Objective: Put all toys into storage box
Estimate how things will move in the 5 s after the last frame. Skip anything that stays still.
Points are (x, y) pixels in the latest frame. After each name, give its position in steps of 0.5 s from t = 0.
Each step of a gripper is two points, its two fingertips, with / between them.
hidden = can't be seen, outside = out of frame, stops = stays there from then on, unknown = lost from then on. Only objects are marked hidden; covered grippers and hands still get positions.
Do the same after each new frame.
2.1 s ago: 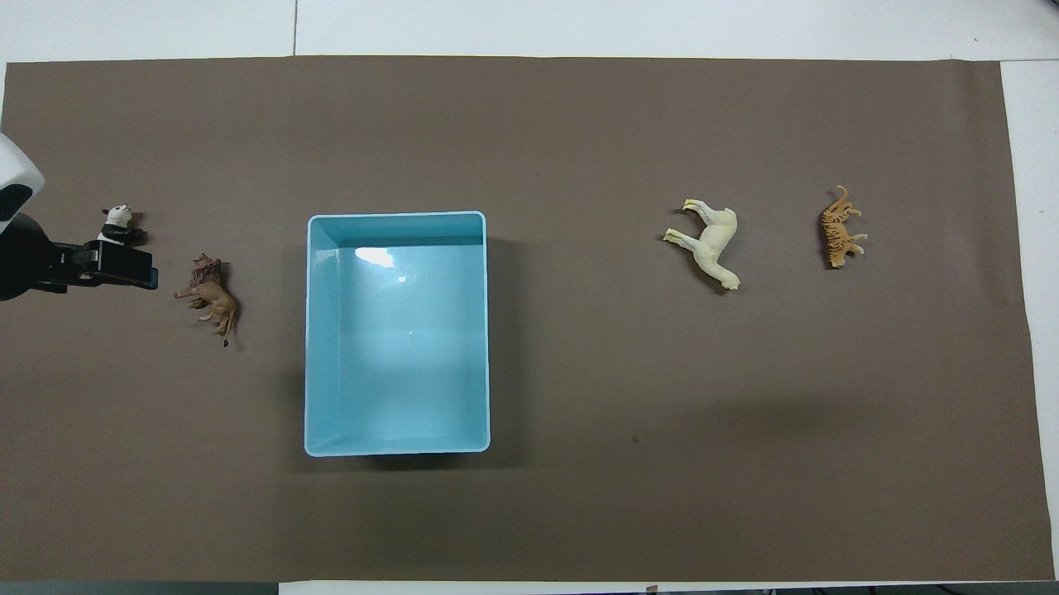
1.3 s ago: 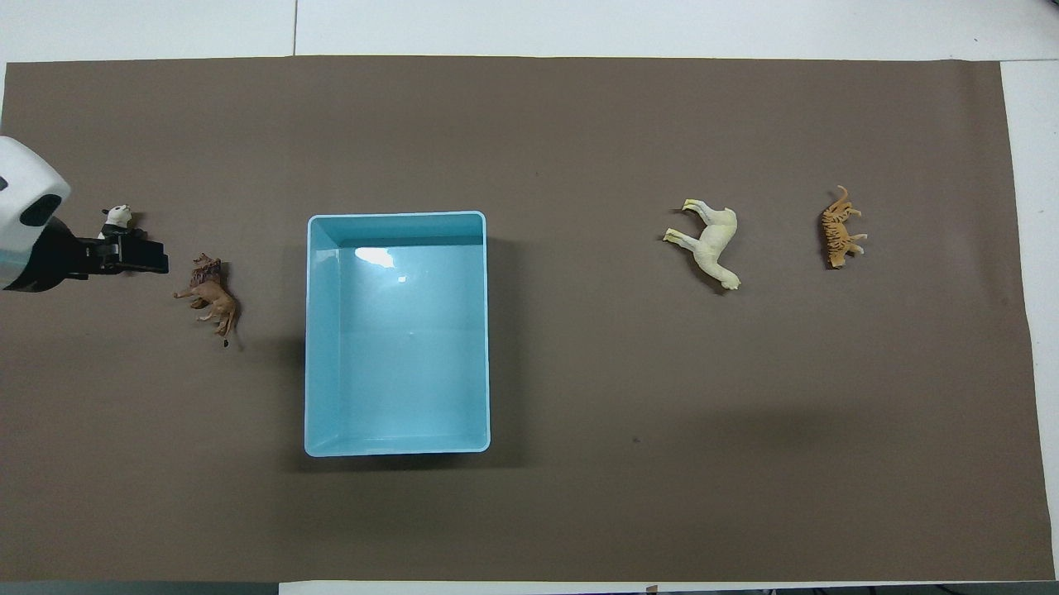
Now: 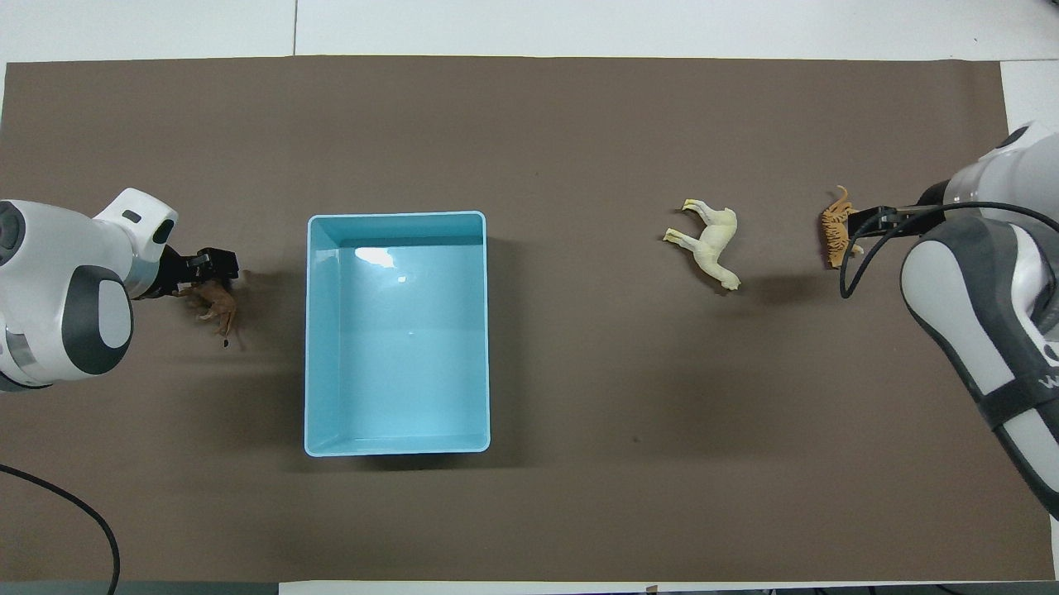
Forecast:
brown toy lion: (212, 297) (212, 297) (212, 297) (212, 297) (214, 296) (234, 283) (261, 266) (288, 249) (403, 265) (450, 273) (452, 273)
orange toy tiger: (841, 230) (841, 230) (841, 230) (841, 230) (851, 224) (873, 223) (897, 224) (921, 226) (920, 226) (811, 240) hidden
robot's left gripper: (230, 269)/(175, 285) (230, 269)/(175, 286) (232, 277)/(178, 294) (228, 284)/(172, 301) (233, 286)/(178, 304) (232, 286)/(198, 299) (220, 268)/(184, 282) (263, 218)/(222, 240) (382, 233)/(325, 271) (272, 216)/(205, 243) (115, 235)/(46, 233)
robot's right gripper: (918, 230)/(852, 232) (886, 220)/(826, 227) (876, 218)/(819, 230) (850, 225)/(815, 228) (838, 224)/(819, 225) (906, 220)/(883, 223) (912, 221)/(885, 221) (920, 219)/(892, 220) (916, 220)/(888, 219) (853, 227)/(824, 223) (557, 302)/(528, 292)

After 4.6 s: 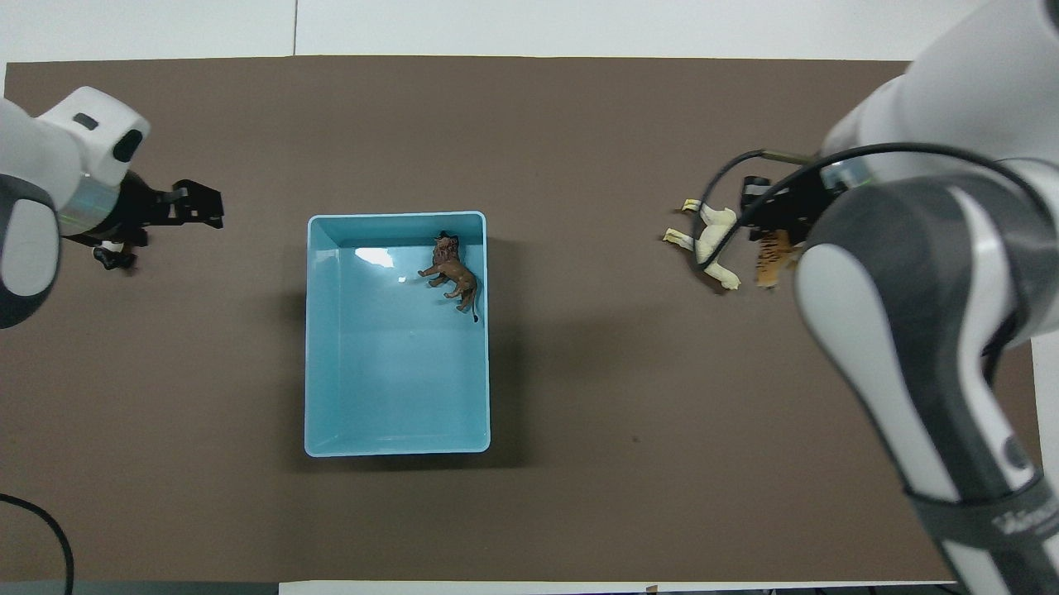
orange toy tiger: (774, 245) hidden hidden hidden (400, 352) (400, 352) (400, 352) (400, 354) (400, 355) (400, 355) hidden
black and white toy panda: (116, 236) (116, 236) (116, 236) (116, 236) (118, 236) (130, 229) (202, 212) (332, 266) (387, 297) (387, 297) hidden
cream toy llama: (708, 243) (708, 243) (708, 243) (708, 243) (708, 243) (708, 243) (708, 243) (708, 243) (705, 241) (629, 219) (457, 246)
robot's left gripper: (219, 217)/(149, 236) (108, 240)/(41, 233) (123, 232)/(63, 219) (137, 246)/(80, 233) (148, 252)/(98, 242) (149, 245)/(117, 245) (215, 217)/(179, 225) (367, 244)/(308, 270) (284, 229)/(216, 253) (145, 228)/(68, 244) (93, 278)/(6, 292)
robot's right gripper: (787, 237)/(759, 232) (499, 315)/(471, 306) (390, 349)/(364, 343) (441, 343)/(370, 321) (642, 229)/(576, 199) (745, 206)/(685, 183) (748, 226)/(690, 213) (740, 230)/(684, 219) (725, 226)/(690, 220) (695, 214)/(664, 204) (440, 241)/(408, 220)

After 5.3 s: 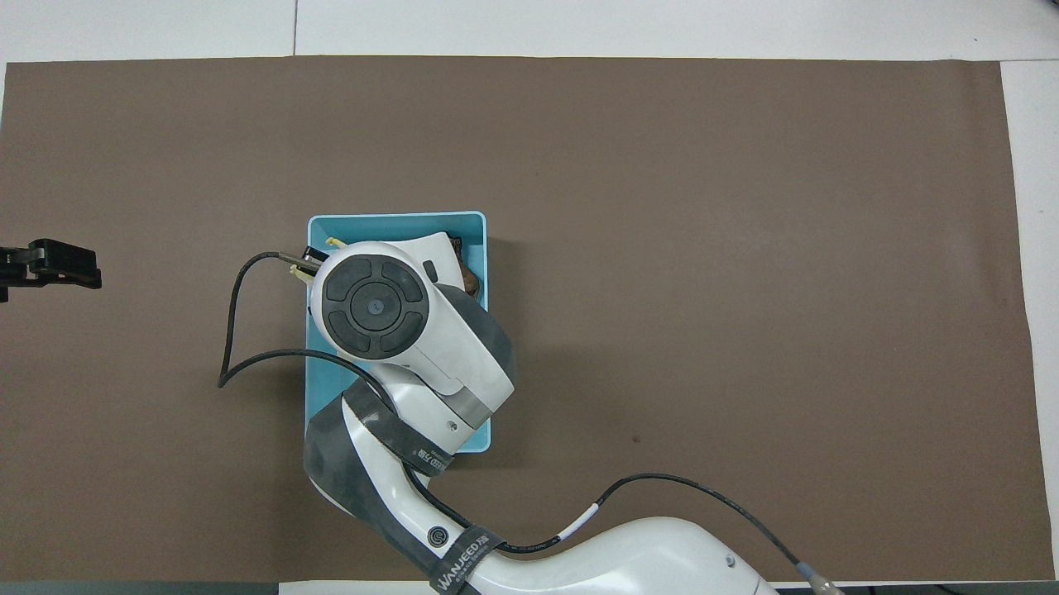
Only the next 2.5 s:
cream toy llama: (342, 284) (376, 342) stops
robot's left gripper: (88, 278)/(1, 292) (90, 272)/(3, 286) (104, 272)/(15, 282) (90, 266)/outside (114, 267)/(27, 275) (134, 263)/(51, 272)
robot's right gripper: (381, 289)/(342, 271) (404, 290)/(343, 252) (591, 177)/(526, 135) (873, 127)/(791, 121) outside/(993, 228) outside/(1044, 312)

